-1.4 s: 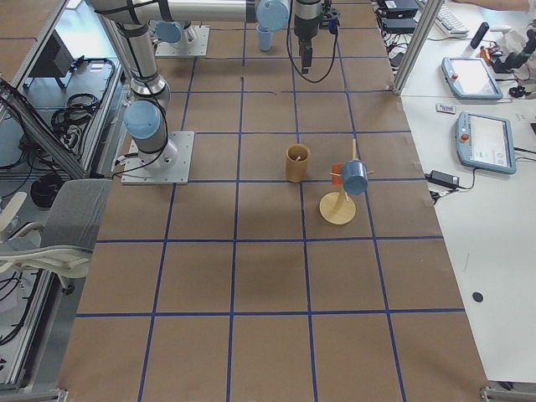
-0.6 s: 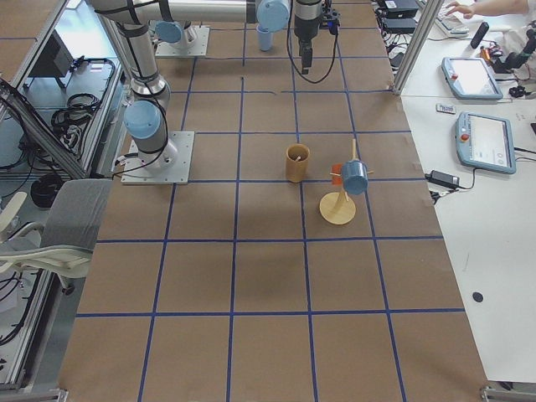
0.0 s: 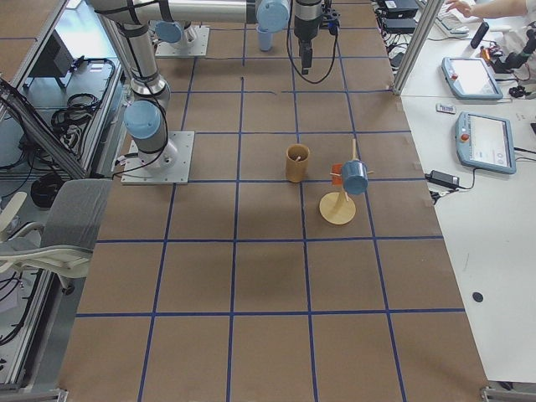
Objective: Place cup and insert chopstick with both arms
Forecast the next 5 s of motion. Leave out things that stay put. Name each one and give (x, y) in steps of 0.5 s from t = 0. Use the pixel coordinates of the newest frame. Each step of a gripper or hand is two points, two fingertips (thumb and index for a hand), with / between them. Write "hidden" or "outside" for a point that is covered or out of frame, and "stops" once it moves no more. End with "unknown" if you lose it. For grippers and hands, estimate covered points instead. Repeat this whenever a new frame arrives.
human hand: (447, 11)/(446, 3) outside outside outside outside (489, 27)/(485, 22) (491, 30)/(487, 25) (493, 32)/(489, 28) stops
robot's left gripper: outside outside outside outside outside outside outside (270, 11)/(271, 22) (263, 29)/(265, 39) (264, 36)/(265, 40) (274, 32)/(274, 33)
robot's right gripper: (302, 57)/(305, 74) (302, 58)/(304, 75) (302, 58)/(304, 75) (302, 58)/(304, 75) (302, 57)/(305, 74) (302, 57)/(305, 74) (302, 57)/(305, 74) (303, 60)/(306, 77) (305, 84)/(309, 102) (297, 105)/(312, 122) (288, 126)/(311, 139)

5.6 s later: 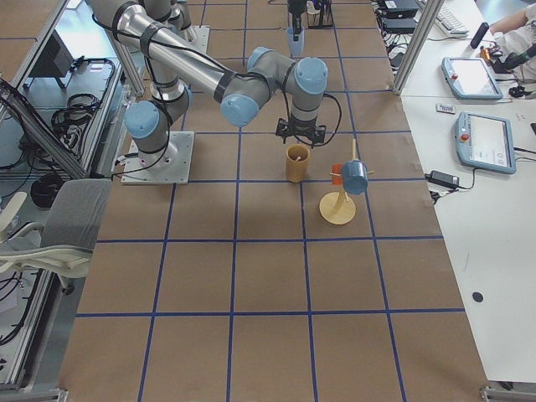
light blue plastic cup: (296, 41) (307, 57) (317, 74) (319, 77) (321, 79) (321, 79) hidden hidden hidden (321, 79) (321, 79)
pink chopstick: (296, 165) (296, 165) (296, 165) (296, 165) (296, 165) (297, 164) (298, 154) (300, 144) (303, 126) (309, 91) (317, 73)
human hand: (493, 33)/(490, 29) (493, 33)/(490, 29) (493, 33)/(490, 29) (493, 33)/(490, 29) (487, 23)/(483, 18) outside outside outside outside outside outside
robot's left gripper: (296, 39)/(296, 40) (311, 58)/(311, 59) (317, 71)/(317, 72) (318, 78)/(317, 78) (317, 61)/(317, 68) (301, 19)/(301, 29) (272, 3)/(271, 13) outside/(266, 1) outside stops
robot's right gripper: (286, 141)/(312, 146) (289, 154)/(313, 158) (290, 155)/(311, 158) (292, 157)/(309, 159) (293, 159)/(306, 161) (297, 161)/(300, 162) (298, 161)/(300, 161) (302, 151)/(304, 152) (303, 117)/(305, 118) (306, 72)/(308, 74) (312, 52)/(313, 54)

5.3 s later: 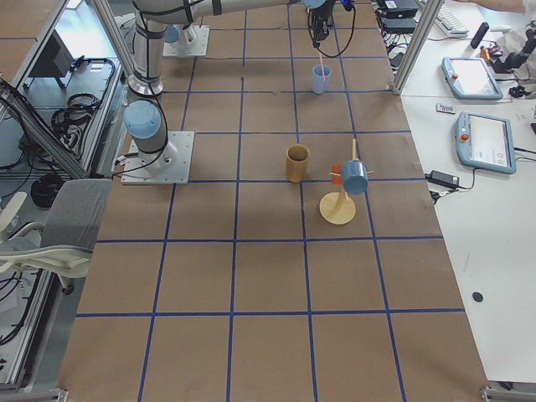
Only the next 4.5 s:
robot's right gripper: (316, 43)/(317, 45) (312, 37)/(312, 38) (313, 44)/(313, 45) (315, 48)/(314, 49) (317, 47)/(317, 51) (326, 51)/(329, 60) (296, 52)/(302, 68) (290, 45)/(295, 62) stops

